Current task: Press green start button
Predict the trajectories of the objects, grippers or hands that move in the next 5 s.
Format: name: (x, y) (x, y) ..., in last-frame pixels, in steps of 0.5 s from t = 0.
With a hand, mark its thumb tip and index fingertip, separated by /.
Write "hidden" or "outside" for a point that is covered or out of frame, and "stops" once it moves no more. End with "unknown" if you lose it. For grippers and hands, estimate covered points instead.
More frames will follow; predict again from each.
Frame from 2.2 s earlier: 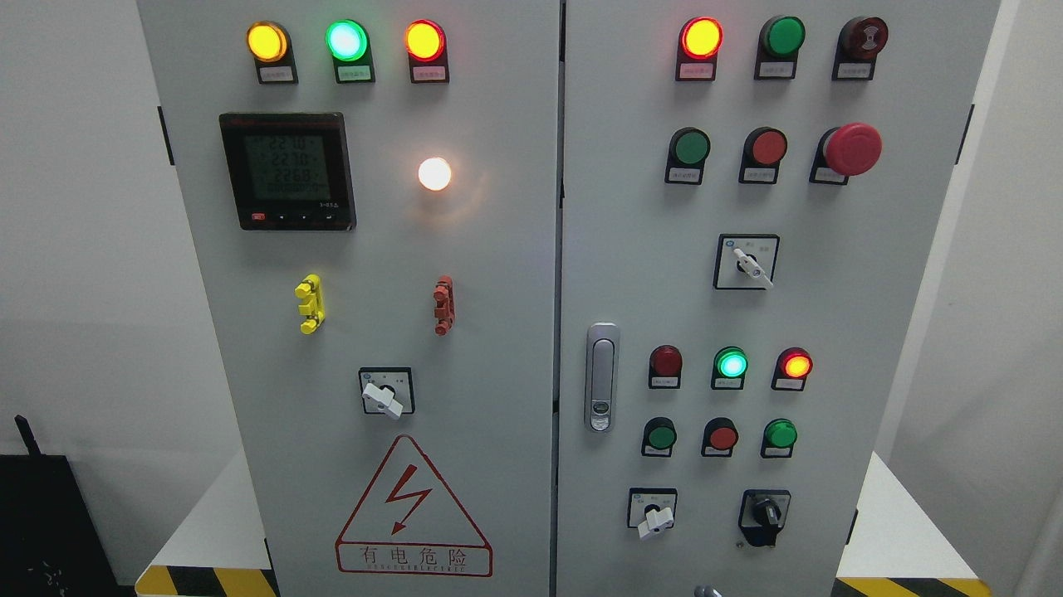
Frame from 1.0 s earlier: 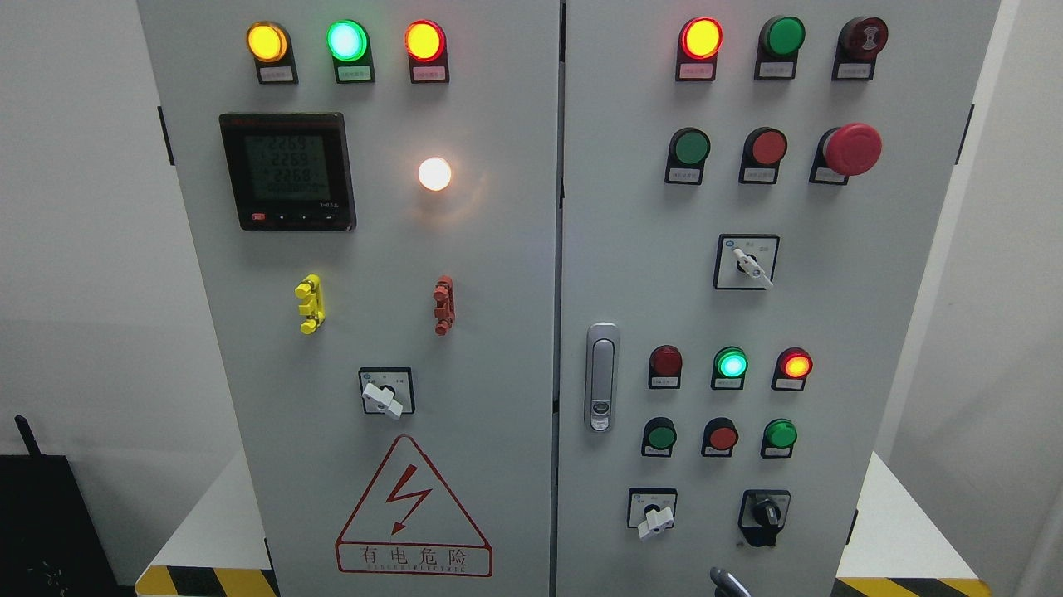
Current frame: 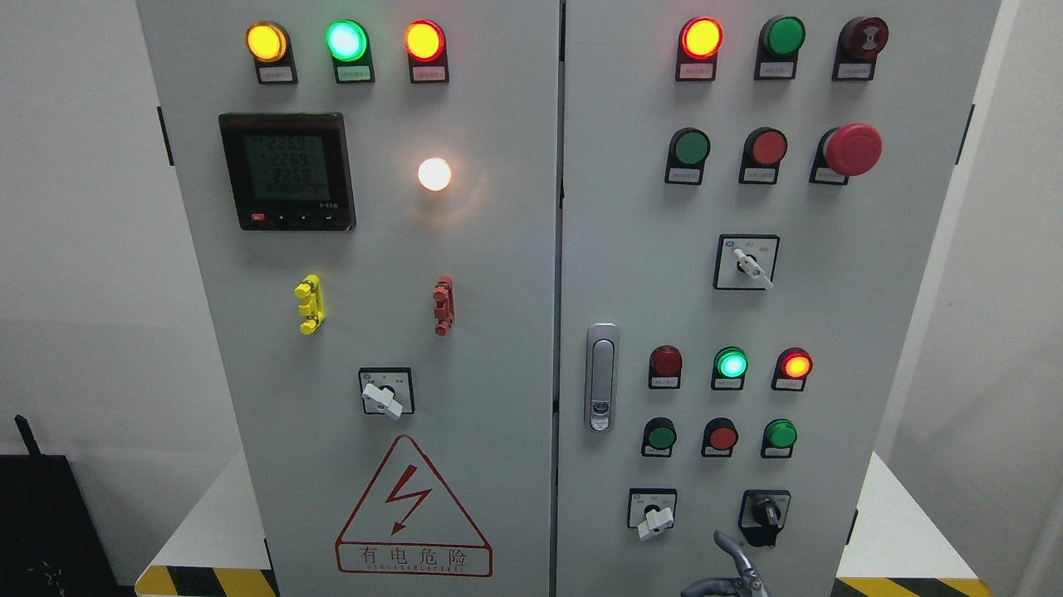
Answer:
grey robot hand: (696, 595)/(718, 536) (684, 593)/(705, 507) (675, 571)/(699, 483) (672, 546)/(692, 460) (668, 532)/(686, 448) (663, 527)/(679, 445) (658, 525)/(672, 443) (654, 522)/(668, 442) (650, 520)/(664, 440) (647, 518)/(659, 439) (644, 517)/(654, 439)

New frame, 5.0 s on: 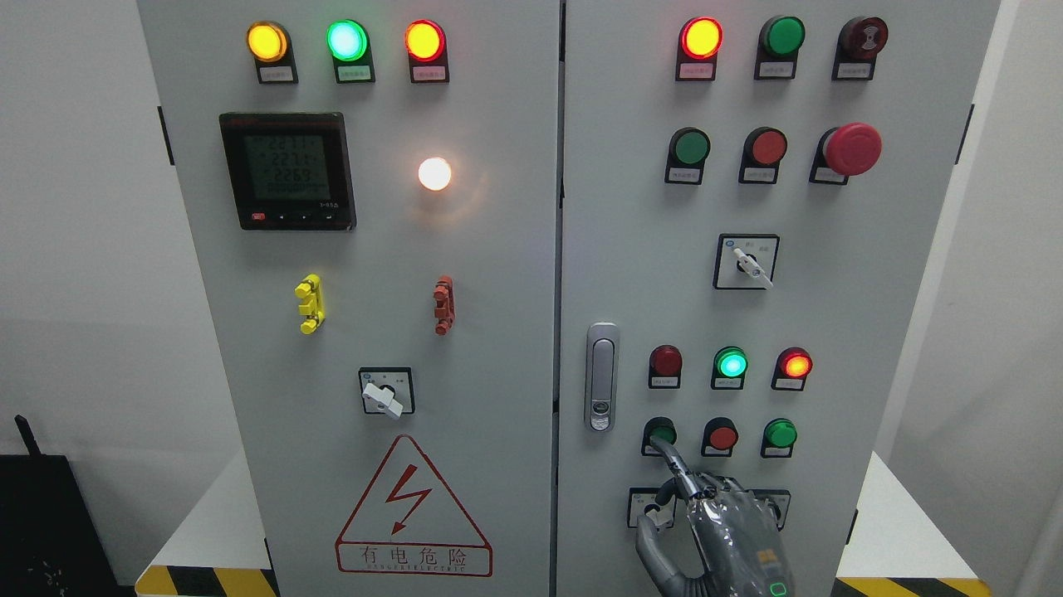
grey robot hand: (644, 517)/(654, 439) (647, 513)/(658, 436) (647, 511)/(659, 433) (645, 512)/(656, 435) (650, 514)/(661, 438) (661, 517)/(671, 441) (670, 525)/(677, 449) (680, 543)/(690, 469) (693, 558)/(710, 484) (706, 568)/(726, 494) (710, 582)/(718, 505)

